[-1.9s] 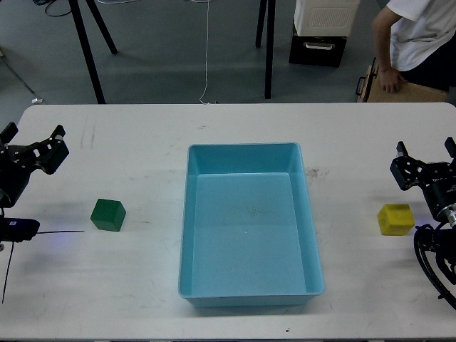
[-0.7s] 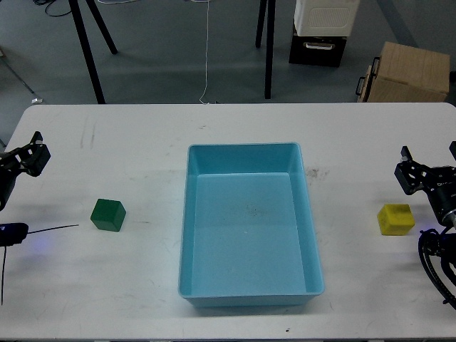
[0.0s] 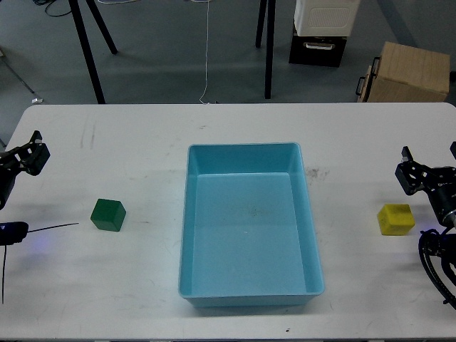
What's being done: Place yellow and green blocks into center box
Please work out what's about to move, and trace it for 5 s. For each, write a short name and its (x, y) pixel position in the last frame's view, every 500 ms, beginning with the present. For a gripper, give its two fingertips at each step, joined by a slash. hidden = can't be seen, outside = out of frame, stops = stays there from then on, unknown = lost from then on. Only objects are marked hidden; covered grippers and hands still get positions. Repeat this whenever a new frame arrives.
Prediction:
robot's right gripper: (453, 145)/(408, 149) (454, 145)/(408, 149) outside/(411, 149) outside outside outside outside outside outside outside outside

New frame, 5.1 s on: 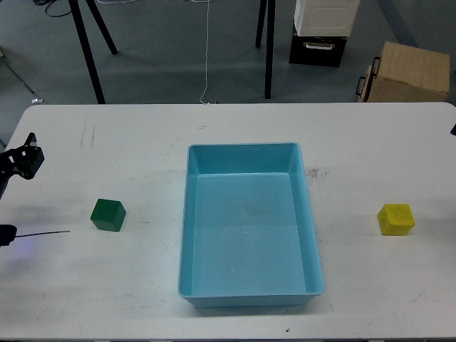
yellow block: (395, 219) (395, 219) (395, 219) (395, 219) (395, 219) (395, 219) (395, 219) (394, 219) (392, 211) (389, 190) (342, 183)
robot's left gripper: outside/(34, 136) outside/(35, 137) outside/(36, 145) stops
robot's right gripper: outside (449, 156)/outside (427, 183)/outside (394, 194)/(426, 195) (387, 206)/(419, 207) (386, 209)/(417, 211) (381, 216)/(412, 217) (380, 212)/(403, 212) (382, 215)/(395, 215) (377, 174)/(389, 176) (332, 119)/(341, 124)

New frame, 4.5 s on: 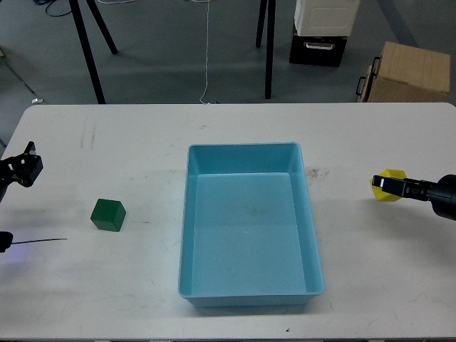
yellow block: (388, 185) (338, 183) (287, 180) (263, 188) (233, 221) (229, 226) stops
robot's left gripper: outside/(34, 144) outside/(33, 145) outside/(31, 146) outside/(32, 145) outside/(32, 145) outside/(22, 138) outside outside outside outside (65, 197)/(36, 166)
robot's right gripper: (375, 163)/(387, 166) (324, 124)/(333, 129) (271, 170)/(282, 173) (246, 183)/(260, 185) (247, 172)/(272, 177) (275, 101)/(295, 120) (359, 32)/(370, 63) (360, 60)/(371, 90) (357, 69)/(367, 99) (355, 69)/(366, 98) (358, 71)/(369, 100)

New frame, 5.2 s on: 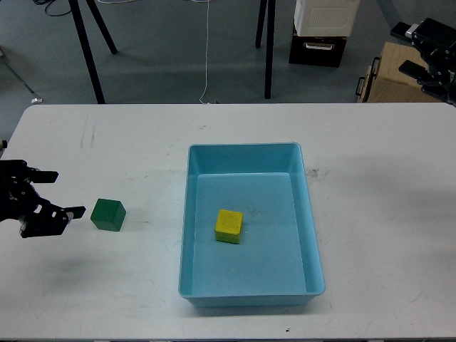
robot's left gripper: (76, 201)/(49, 170) (87, 218)/(62, 185) (110, 204)/(85, 176) (134, 209)/(110, 183) (135, 200)/(109, 179) (134, 213)/(109, 192) (126, 207)/(100, 187) (122, 213)/(96, 193) (123, 219)/(97, 199) (123, 218)/(101, 201) (121, 216)/(103, 202)
robot's right gripper: (382, 43)/(390, 76) outside outside outside stops

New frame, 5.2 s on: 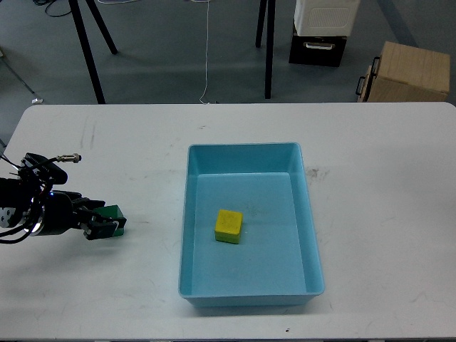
yellow block: (229, 226) (229, 226) (229, 226) (229, 226) (229, 226) (229, 226) (215, 236) (212, 239) stops
green block: (108, 221) (96, 210) (117, 124) (187, 142) (230, 161) (246, 185) (271, 195) (277, 197) stops
robot's left gripper: (118, 214)/(105, 203) (107, 202)/(93, 192) (104, 136)/(89, 128) (188, 129)/(175, 117) (244, 153)/(232, 140) (262, 164)/(241, 144) (262, 160)/(239, 139) (230, 119)/(205, 105) (168, 69)/(146, 73) outside/(57, 35) (5, 46)/(52, 74)
robot's right gripper: outside outside outside outside outside outside outside outside outside outside/(429, 47) (439, 77)/(395, 96)

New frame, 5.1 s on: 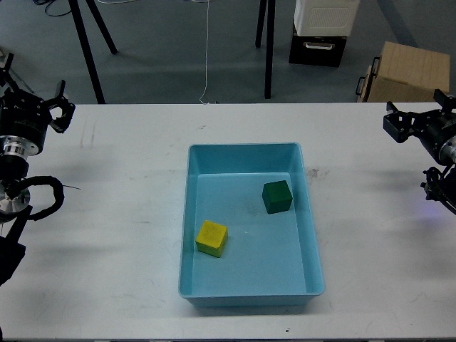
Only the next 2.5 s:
robot's left gripper: (13, 55)/(60, 81) (52, 91)/(94, 110) (71, 127)/(110, 138) (84, 128)/(122, 137) (95, 126)/(132, 135) (95, 127)/(133, 135)
robot's right gripper: (438, 87)/(393, 101) (428, 116)/(389, 111) (415, 113)/(374, 115) (414, 114)/(373, 118) (423, 114)/(381, 119) (423, 115)/(381, 119)

